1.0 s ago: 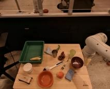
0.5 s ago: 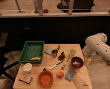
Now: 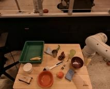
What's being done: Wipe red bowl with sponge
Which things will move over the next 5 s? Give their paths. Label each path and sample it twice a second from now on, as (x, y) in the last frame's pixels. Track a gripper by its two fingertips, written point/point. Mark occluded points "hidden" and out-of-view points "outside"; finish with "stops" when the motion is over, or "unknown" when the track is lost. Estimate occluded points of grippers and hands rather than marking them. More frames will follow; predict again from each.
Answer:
robot's right gripper: (85, 65)/(82, 52) (85, 65)/(82, 52) (85, 65)/(82, 52) (86, 67)/(82, 54) (85, 70)/(80, 57) (83, 73)/(78, 60) (79, 76)/(74, 63) (77, 78)/(72, 65) (76, 80)/(71, 67) (75, 81)/(70, 69) (75, 82)/(70, 70)

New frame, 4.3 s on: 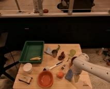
blue sponge: (70, 75) (69, 75) (68, 76) (67, 76) (65, 77) (64, 77) (63, 78) (62, 78) (61, 79) (60, 79) (59, 80)
robot's right gripper: (75, 81)/(71, 69) (75, 82)/(70, 69) (75, 82)/(70, 70) (74, 83)/(70, 72) (74, 82)/(70, 73) (73, 79)/(72, 77) (73, 78)/(73, 77) (71, 78)/(71, 77) (68, 79)/(68, 78) (65, 79)/(65, 78) (63, 80)/(62, 79)

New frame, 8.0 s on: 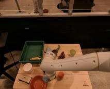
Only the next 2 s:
blue sponge: (47, 78) (45, 79) (44, 79) (42, 79) (40, 80)
robot's right gripper: (51, 78)/(51, 77) (52, 76)/(52, 75) (47, 76)/(47, 76) (47, 78)/(46, 77) (44, 79)/(44, 78)

